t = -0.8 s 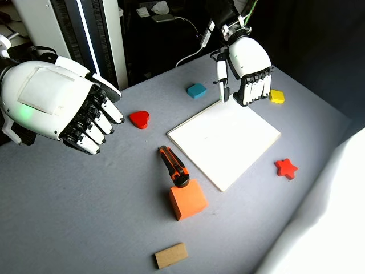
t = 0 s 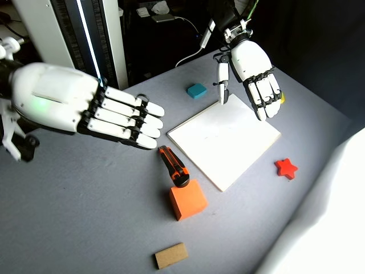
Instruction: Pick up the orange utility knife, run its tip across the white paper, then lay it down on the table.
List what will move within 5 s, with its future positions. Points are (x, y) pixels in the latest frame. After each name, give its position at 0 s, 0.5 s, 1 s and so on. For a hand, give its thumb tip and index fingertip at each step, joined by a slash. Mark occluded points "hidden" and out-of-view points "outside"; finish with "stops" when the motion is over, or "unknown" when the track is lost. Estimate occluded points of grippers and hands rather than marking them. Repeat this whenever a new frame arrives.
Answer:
orange and black utility knife: (174, 166) (174, 166) (174, 166) (174, 166) (174, 166) (174, 166) (174, 166) hidden hidden hidden (217, 122)
orange cube: (188, 200) (188, 200) (188, 200) (188, 200) (188, 200) (188, 200) (180, 202) (169, 207) stops
left robot hand: (123, 108)/(163, 112) (141, 126)/(179, 123) (159, 144)/(196, 134) (168, 159)/(207, 145) (165, 170)/(213, 155) (167, 172)/(212, 160) (173, 177)/(202, 162) (176, 184)/(191, 164) (185, 185)/(200, 163) (211, 179)/(223, 157) (241, 142)/(233, 126)
right robot hand: (223, 104)/(262, 120) (223, 105)/(262, 121) (223, 106)/(262, 122) (223, 107)/(261, 123) (222, 108)/(260, 124) (221, 109)/(259, 125) (221, 109)/(259, 125) (221, 109)/(259, 126) (231, 112)/(269, 128) (252, 112)/(292, 125) (265, 110)/(305, 121)

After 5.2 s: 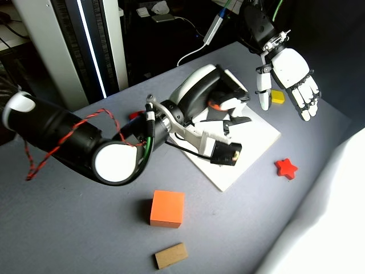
orange and black utility knife: (217, 108) (222, 122) (232, 127) (225, 129) hidden hidden hidden (154, 144) (144, 151) (156, 163) (162, 170)
left robot hand: (251, 119)/(231, 107) (252, 130)/(233, 119) (262, 135)/(243, 123) (254, 135)/(235, 124) (231, 147)/(222, 133) (205, 162)/(208, 145) (178, 177)/(194, 156) (141, 177)/(159, 155) (132, 180)/(150, 160) (142, 182)/(172, 159) (143, 176)/(174, 160)
right robot hand: (266, 110)/(306, 120) (263, 111)/(302, 122) (261, 114)/(300, 126) (261, 114)/(300, 126) (260, 115)/(299, 128) (258, 117)/(297, 130) (257, 119)/(295, 133) (218, 124)/(252, 147) (203, 122)/(233, 147) stops

